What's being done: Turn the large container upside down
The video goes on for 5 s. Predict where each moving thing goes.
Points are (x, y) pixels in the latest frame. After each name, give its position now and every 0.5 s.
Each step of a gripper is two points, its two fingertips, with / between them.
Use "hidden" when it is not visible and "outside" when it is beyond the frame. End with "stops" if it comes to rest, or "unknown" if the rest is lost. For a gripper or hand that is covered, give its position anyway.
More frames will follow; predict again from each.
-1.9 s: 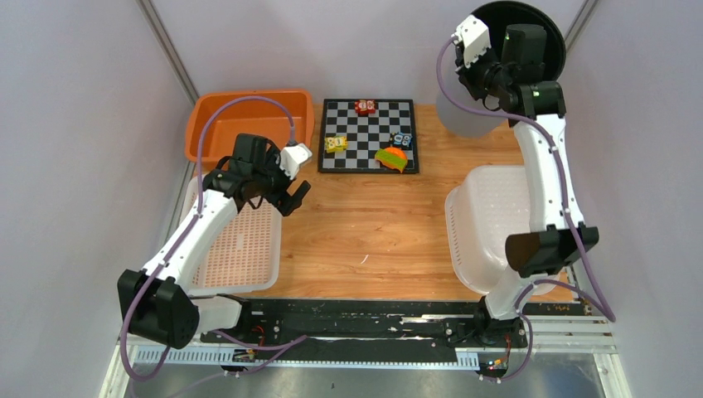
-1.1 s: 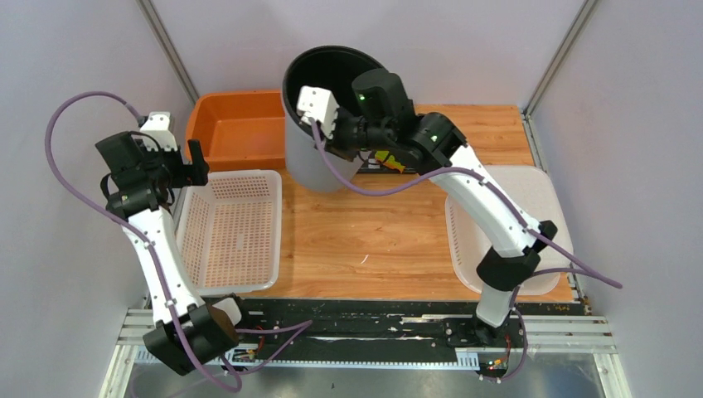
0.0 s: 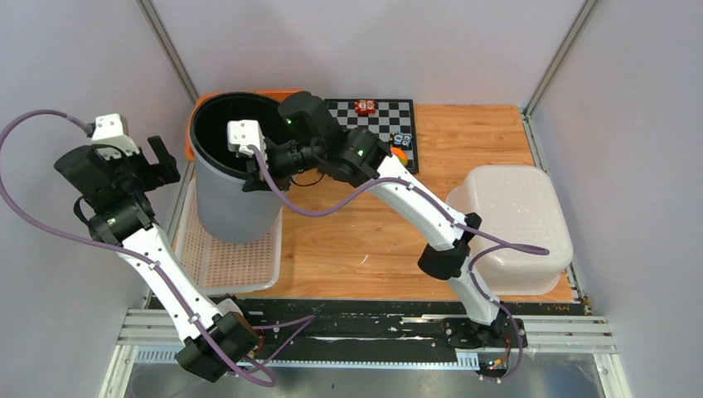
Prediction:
large black bucket: (241, 163) (237, 180) (228, 192) (216, 200) (216, 201) (220, 201) (224, 199) (225, 197) (223, 194) stops
grey bucket: (241, 168) (237, 186) (229, 198) (218, 204) (218, 205) (221, 206) (226, 205) (226, 204) (225, 201) stops
robot's left gripper: (133, 166)/(173, 157) (115, 136)/(160, 128) (93, 116)/(144, 109) (103, 118)/(153, 114) (157, 127)/(201, 140) (248, 152)/(275, 177) (241, 186)/(262, 203) (249, 201)/(254, 205) (244, 202)/(246, 204) (238, 196)/(242, 199) (242, 198)/(243, 198)
robot's right gripper: (243, 187)/(242, 184) (237, 199)/(237, 196) (231, 224)/(230, 221) (230, 238)/(217, 203) (295, 230)/(283, 188) (393, 227)/(394, 187) (402, 231)/(407, 195) stops

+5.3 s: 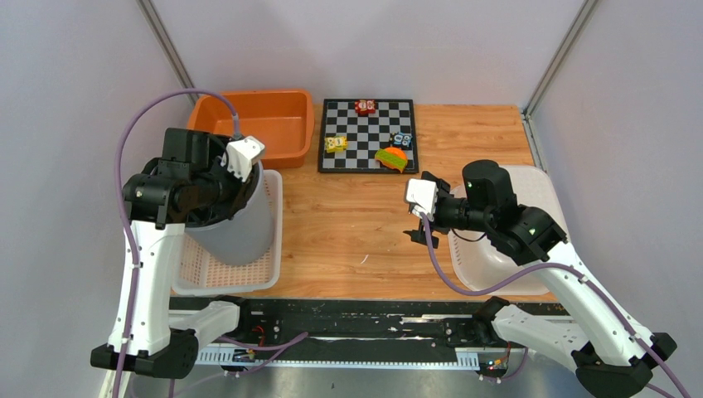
large black bucket: (221, 194) (222, 192) (221, 191) (219, 191) (219, 191) (220, 189) (208, 167) (189, 145) (194, 130) (222, 141) (315, 243)
robot's left gripper: (242, 200)/(246, 203) (242, 202)/(244, 204) (238, 198)/(241, 199) (240, 197)/(244, 200) (242, 197)/(247, 200) (244, 198)/(244, 199) (227, 176)/(227, 176) (215, 152)/(215, 153) (210, 139)/(210, 140) (219, 126)/(220, 127) (249, 116)/(249, 117)
robot's right gripper: (404, 230)/(410, 194) (404, 230)/(410, 194) (403, 231)/(409, 195) (403, 232)/(409, 195) (402, 232)/(409, 196) (402, 232)/(408, 195) (401, 231)/(408, 195) (401, 227)/(408, 190) (402, 217)/(410, 179) (401, 205)/(411, 165) (394, 205)/(401, 164)

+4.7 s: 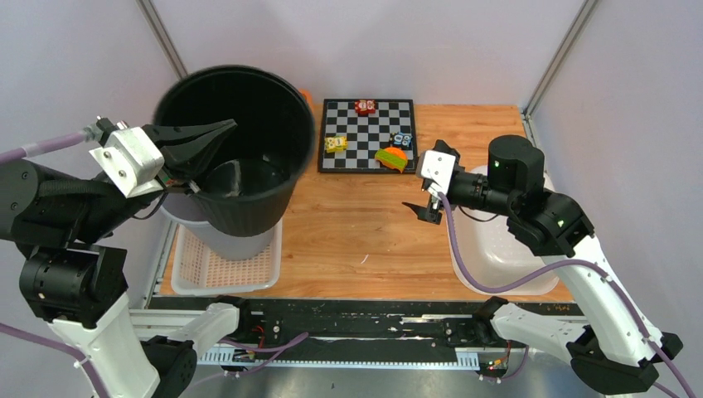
large black bucket: (237, 151) (352, 273) (406, 301) (398, 305) (386, 305) (371, 307) (356, 309) (358, 301) (359, 282) (363, 242) (381, 236)
robot's left gripper: (236, 119)/(236, 119) (269, 132)/(270, 133) (283, 141)/(297, 172) (313, 166)/(324, 206) (325, 171)/(335, 204) (333, 189)/(340, 220) (341, 197)/(343, 229) (337, 202)/(338, 234) (333, 198)/(335, 230) (334, 188)/(340, 220) (337, 189)/(343, 220)
robot's right gripper: (403, 201)/(413, 160) (375, 229)/(374, 192) (386, 260)/(380, 225) (402, 260)/(393, 217) (448, 320)/(427, 275) (432, 338)/(406, 296) (423, 361)/(382, 329) (428, 389)/(376, 373) (403, 364)/(363, 342) (388, 305)/(363, 272) (379, 277)/(366, 240)

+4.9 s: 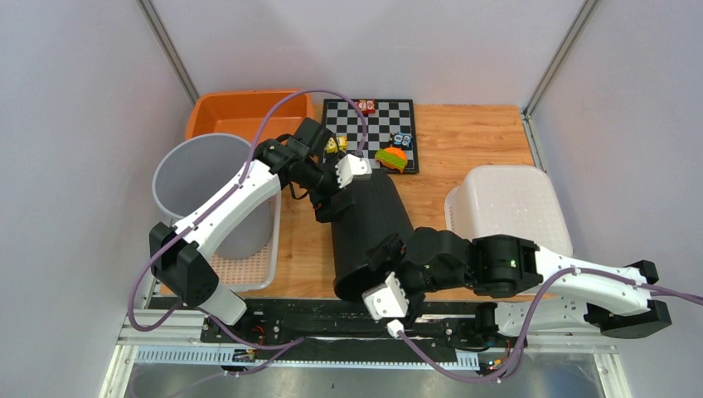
large black bucket: (378, 239) (390, 230) (380, 222) (371, 226) (369, 219) (372, 231) stops
robot's left gripper: (337, 190)/(342, 220) (332, 182)/(339, 214) (312, 165)/(324, 200) (286, 151)/(308, 185) (273, 145)/(301, 175) (269, 149)/(297, 179) (269, 157)/(296, 185) (274, 165)/(299, 194) (278, 167)/(301, 196) (279, 167)/(302, 197) (270, 147)/(297, 177)
robot's right gripper: (385, 291)/(366, 253) (382, 237)/(380, 222) (376, 212)/(377, 208) (378, 184)/(379, 181) (386, 185)/(387, 183) (392, 185)/(396, 179) (399, 175)/(417, 145) (404, 265)/(394, 224) (394, 281)/(383, 256) (380, 268)/(379, 266) (382, 253)/(382, 252)

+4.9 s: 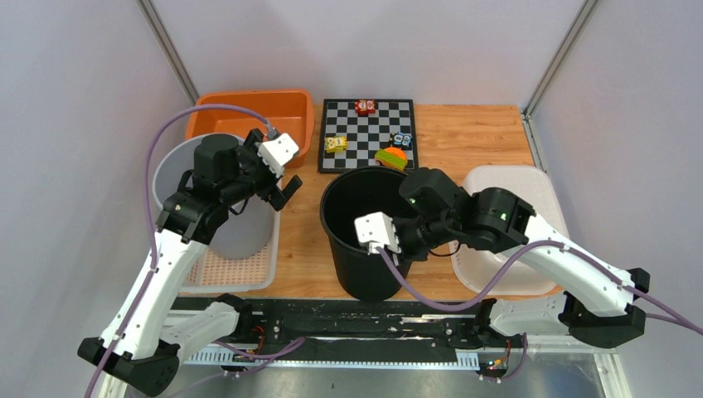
large black bucket: (372, 232) (374, 210) (375, 203) (375, 200) (376, 202) (372, 206) (371, 204) (372, 201) (374, 198) (378, 194) (380, 194)
robot's left gripper: (273, 154)/(299, 184) (260, 136)/(291, 165) (259, 149)/(290, 177) (274, 173)/(298, 203) (289, 188)/(308, 217) (297, 198)/(316, 222) (304, 196)/(324, 215) (304, 184)/(326, 194) (315, 183)/(334, 191) (319, 188)/(336, 195) (320, 191)/(335, 198)
robot's right gripper: (382, 257)/(382, 256) (385, 213)/(385, 212) (390, 180)/(390, 180) (401, 170)/(402, 170) (409, 178)/(411, 177) (415, 185)/(423, 180) (418, 184)/(429, 178) (414, 185)/(426, 177) (417, 185)/(425, 179) (422, 183)/(428, 180) (422, 175)/(427, 173)

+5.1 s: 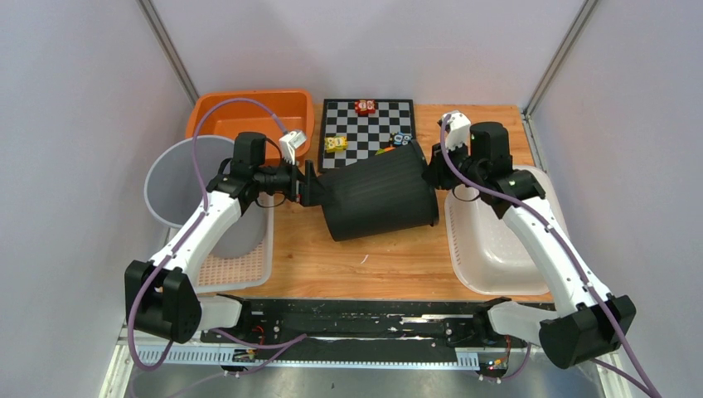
large black bucket: (380, 194) (376, 194) (372, 195) (372, 197) (373, 196) (377, 191) (379, 186) (374, 181) (364, 178) (353, 187) (351, 190)
robot's left gripper: (320, 191)/(335, 198) (319, 195)/(336, 204) (307, 175)/(330, 189) (313, 194)/(333, 212) (308, 201)/(328, 219) (323, 209)/(340, 223) (328, 200)/(345, 212) (328, 186)/(345, 197) (331, 161)/(345, 180) (334, 155)/(347, 176) (339, 157)/(350, 178)
robot's right gripper: (422, 174)/(427, 172) (420, 176)/(424, 175) (416, 178)/(420, 177) (417, 178)/(420, 177) (417, 178)/(421, 177) (420, 174)/(423, 173) (423, 166)/(426, 166) (425, 166)/(428, 165) (415, 190)/(418, 190) (410, 202)/(412, 202) (409, 210)/(411, 210)

